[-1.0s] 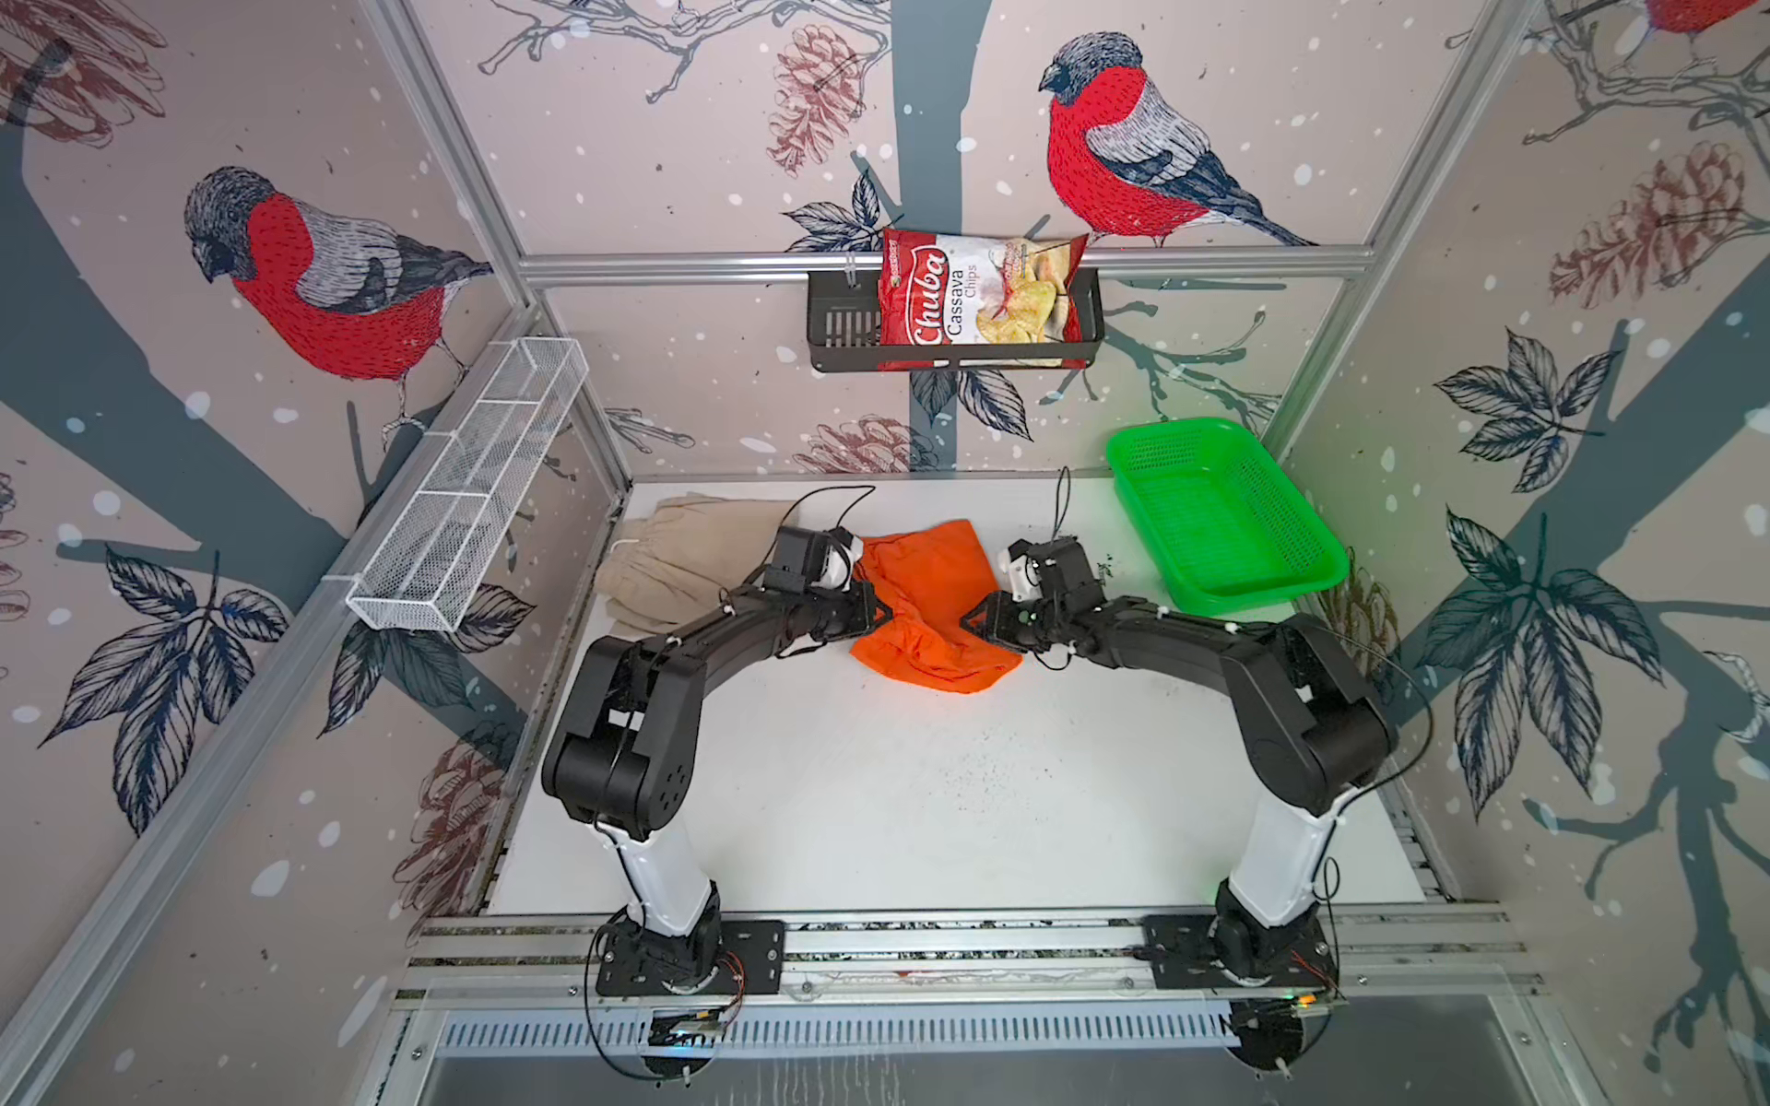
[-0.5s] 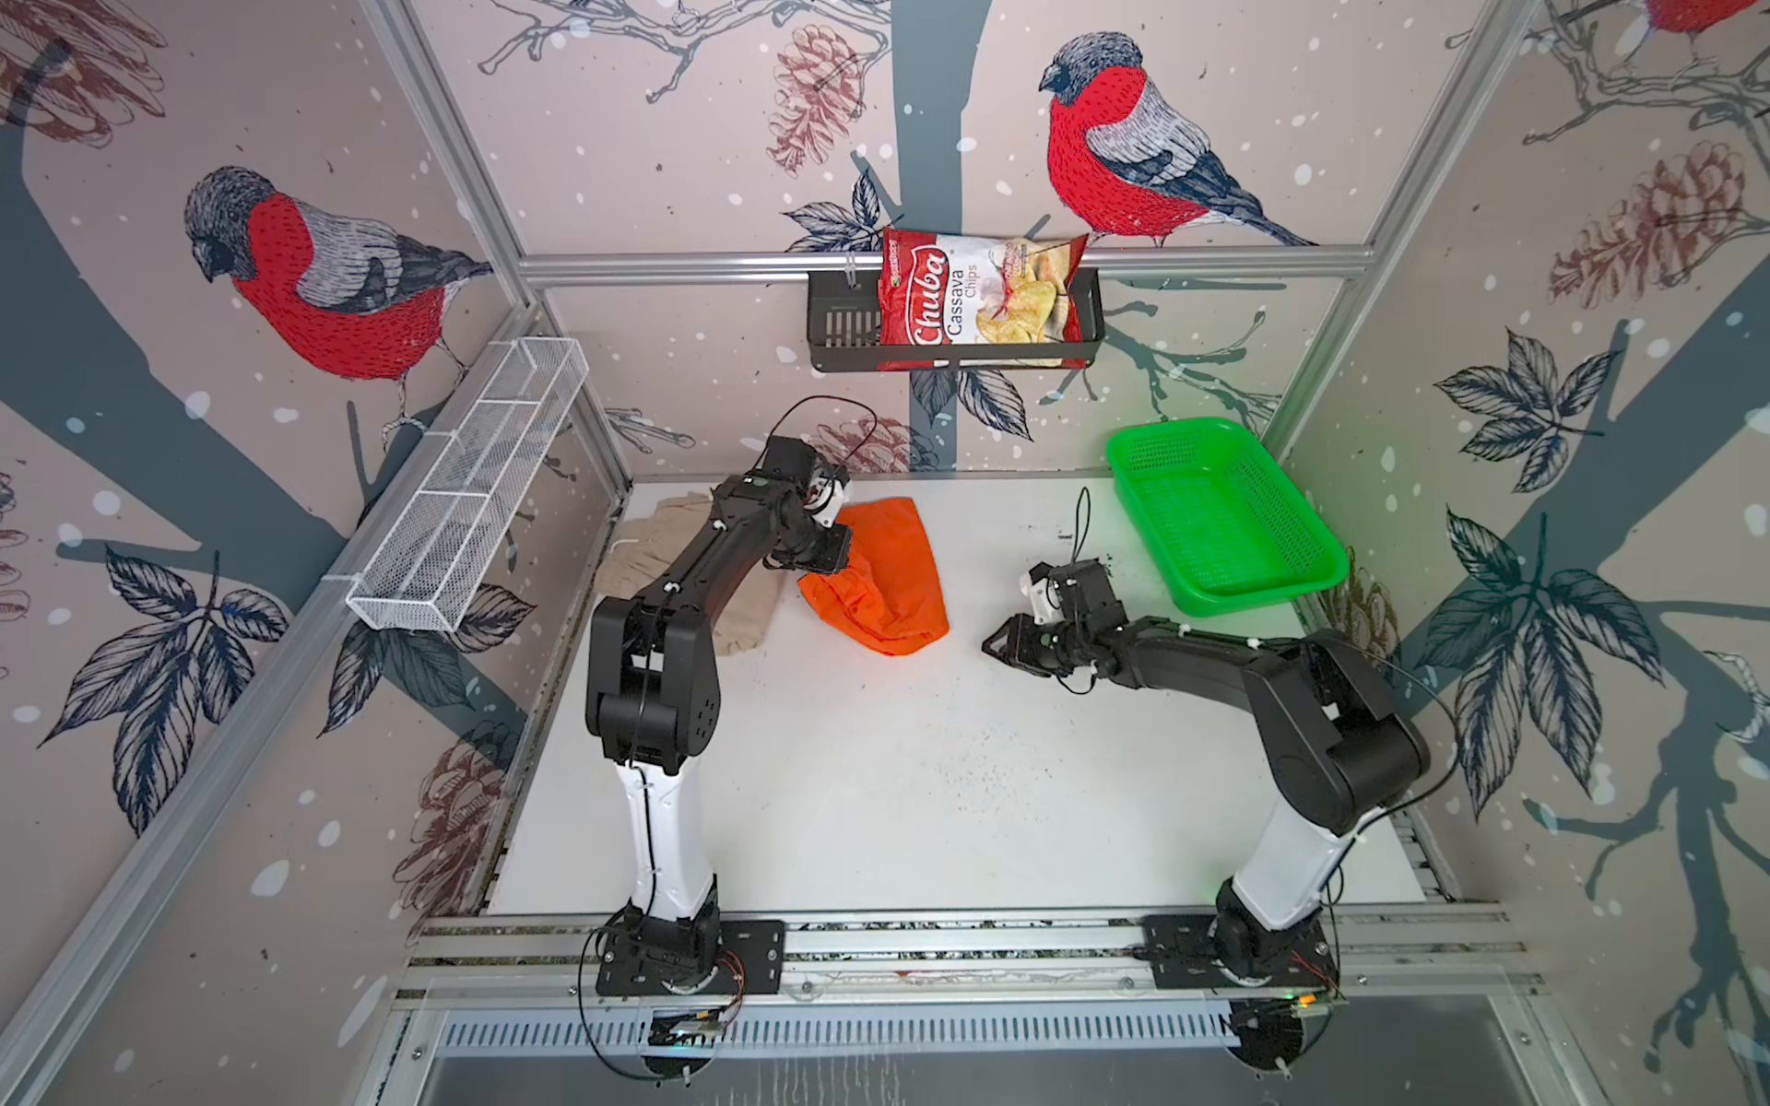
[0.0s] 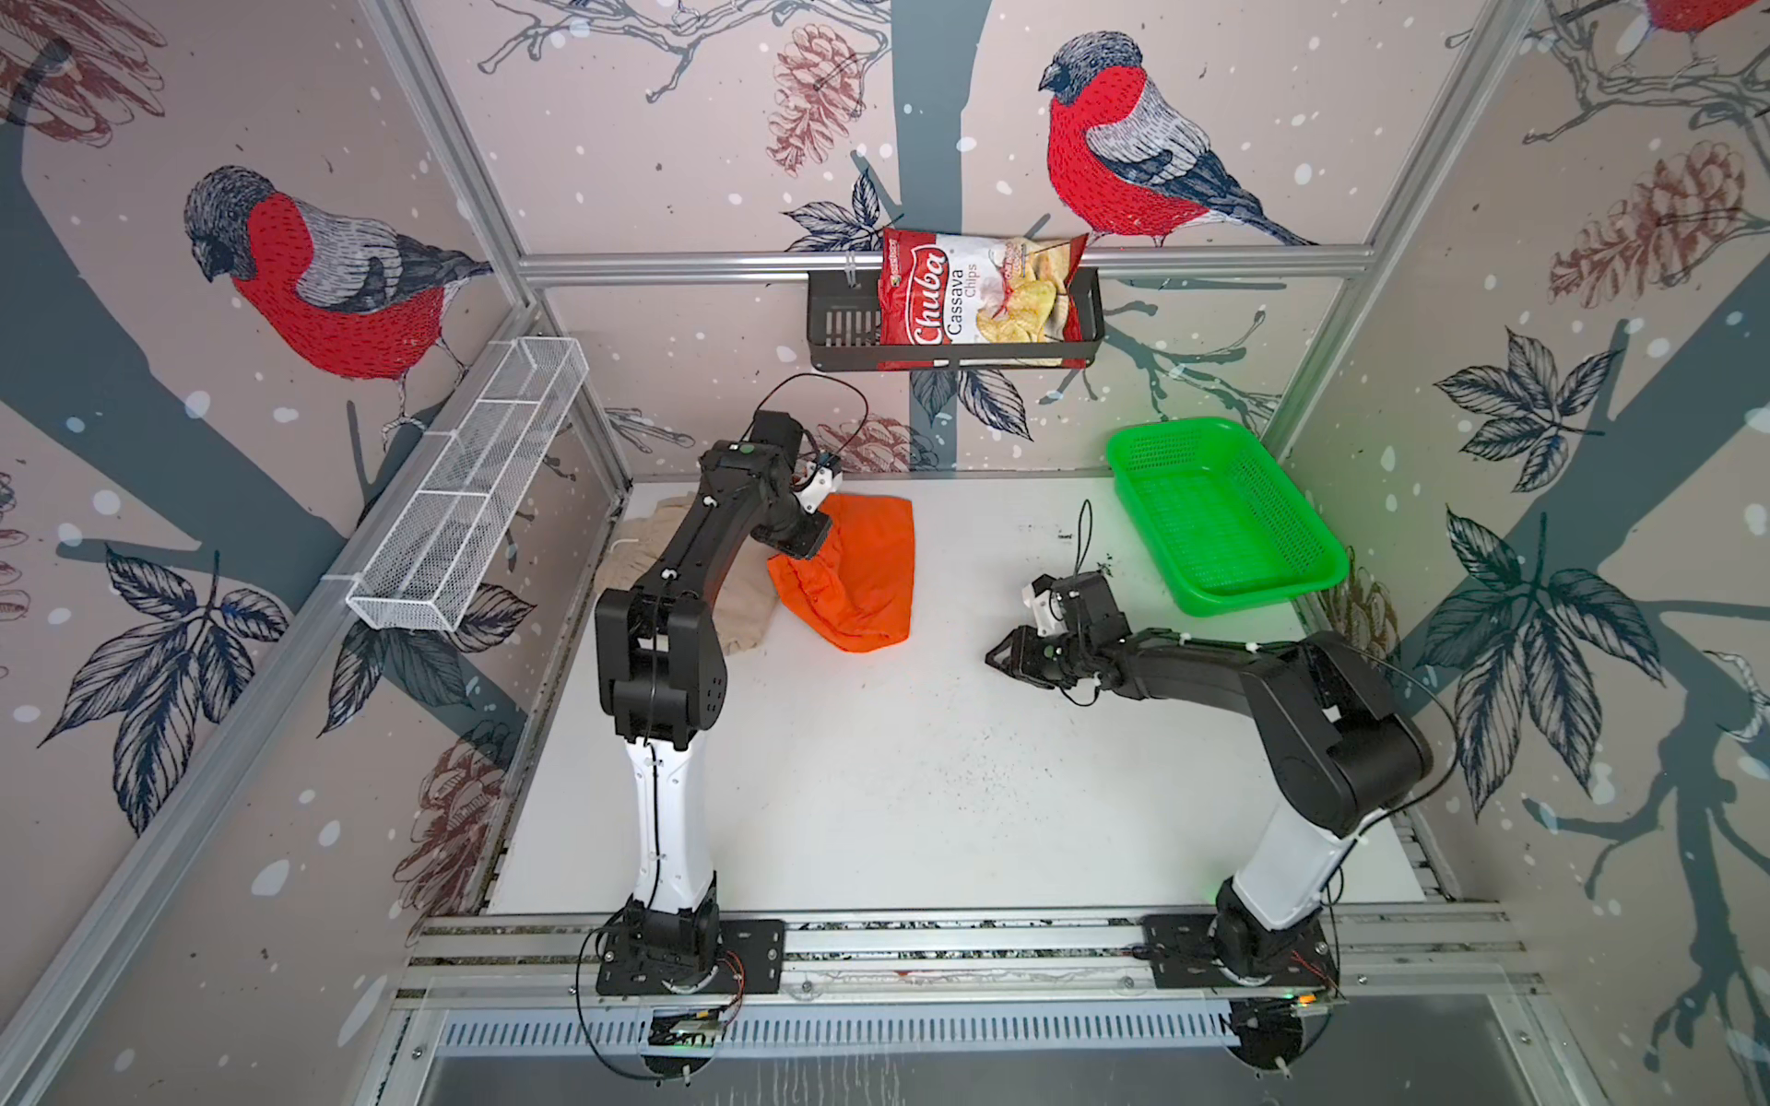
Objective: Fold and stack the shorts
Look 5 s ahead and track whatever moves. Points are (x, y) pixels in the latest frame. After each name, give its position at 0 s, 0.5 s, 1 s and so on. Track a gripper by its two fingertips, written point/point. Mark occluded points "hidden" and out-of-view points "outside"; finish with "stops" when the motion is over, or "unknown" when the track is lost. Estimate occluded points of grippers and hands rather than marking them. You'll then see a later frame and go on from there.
orange shorts: (849, 572) (817, 564) (784, 556) (761, 550) (746, 547) (733, 552) (719, 560) (701, 564) stops
robot's left gripper: (810, 547)/(815, 549) (750, 545)/(756, 549) (734, 526)/(740, 530) (721, 510)/(727, 513) (692, 510)/(698, 513) (667, 520)/(673, 522) (640, 538)/(647, 540) (585, 511)/(638, 517) (654, 558)/(706, 560) (660, 594)/(712, 588) (659, 576)/(729, 563)
robot's right gripper: (985, 659)/(1000, 664) (981, 657)/(996, 662) (983, 661)/(997, 665) (982, 663)/(997, 667) (974, 662)/(989, 665) (974, 666)/(989, 669) (974, 668)/(989, 672) (972, 668)/(987, 672) (959, 660)/(975, 663) (968, 656)/(985, 659) (1043, 586)/(1097, 597)

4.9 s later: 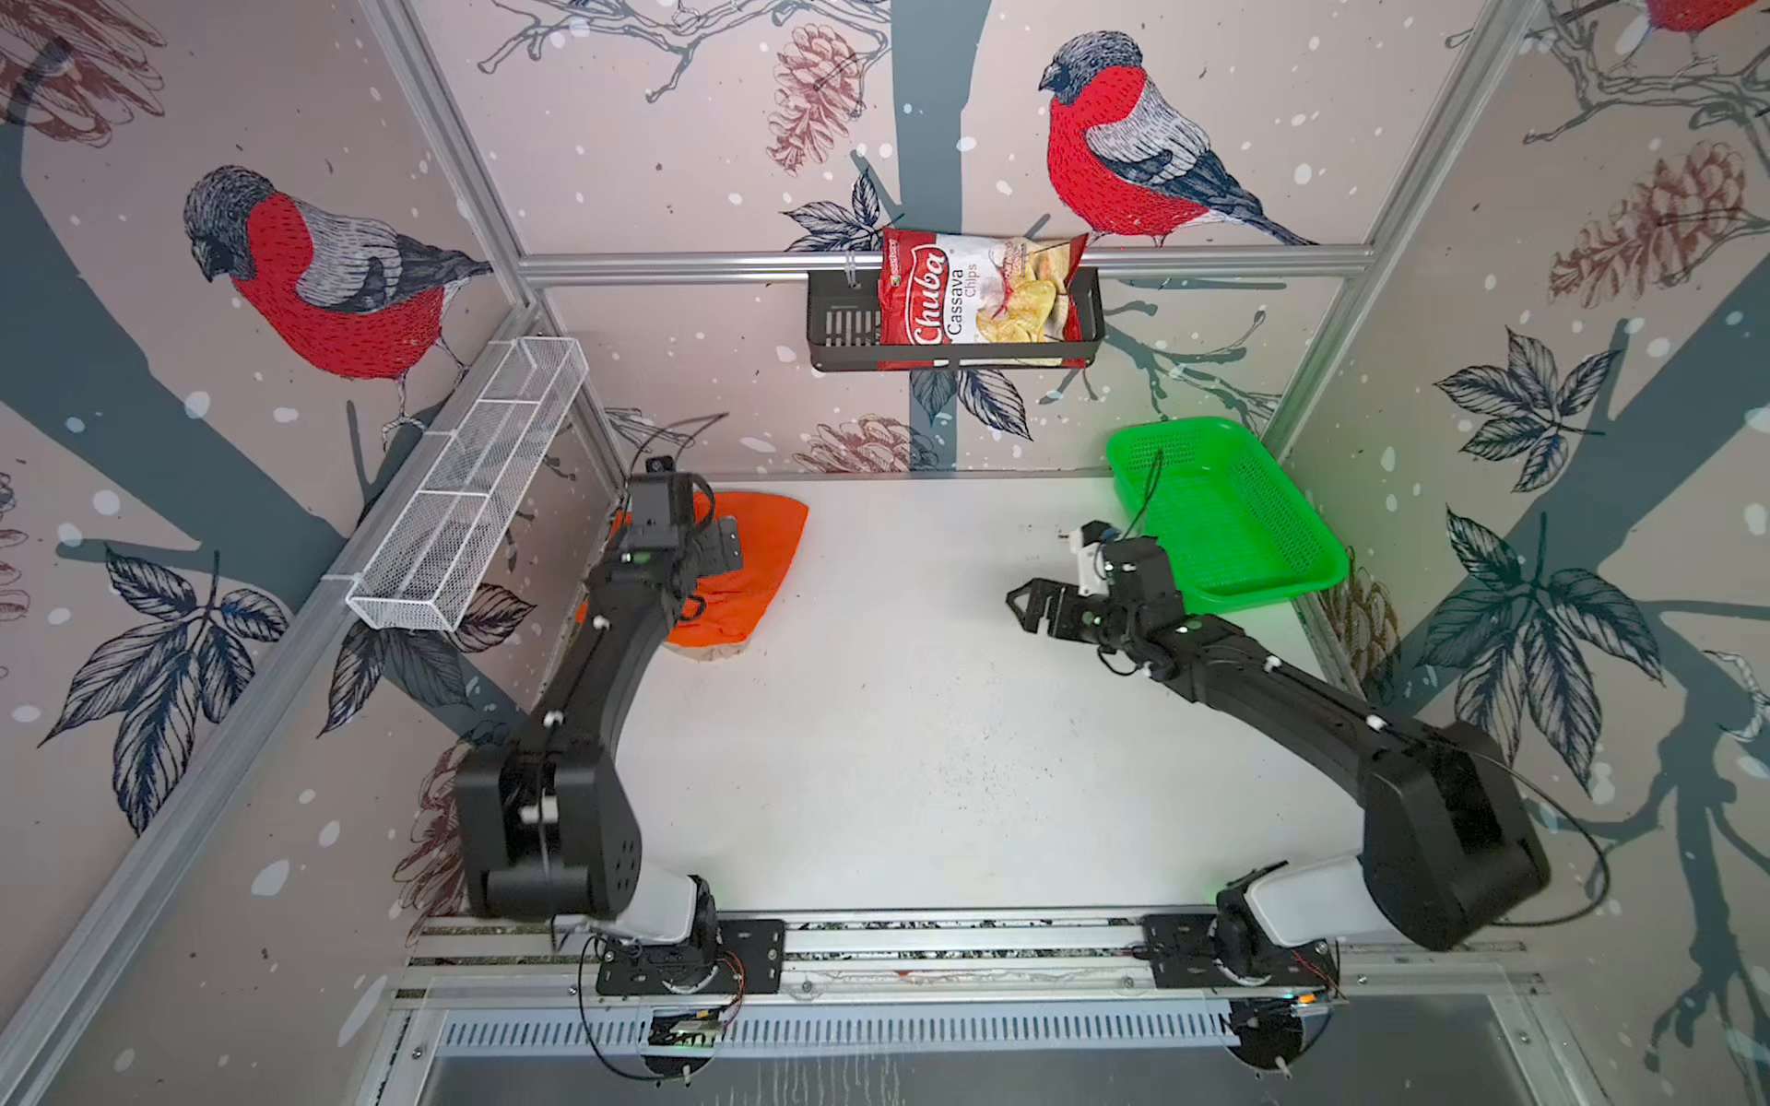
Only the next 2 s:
robot's left gripper: (651, 551)/(721, 539) (657, 634)/(728, 619) (670, 654)/(739, 643) (660, 629)/(728, 612) (662, 630)/(730, 614)
robot's right gripper: (1010, 598)/(1062, 607) (1141, 601)/(1204, 614) (1153, 622)/(1219, 632) (1170, 624)/(1236, 635) (1174, 608)/(1241, 620)

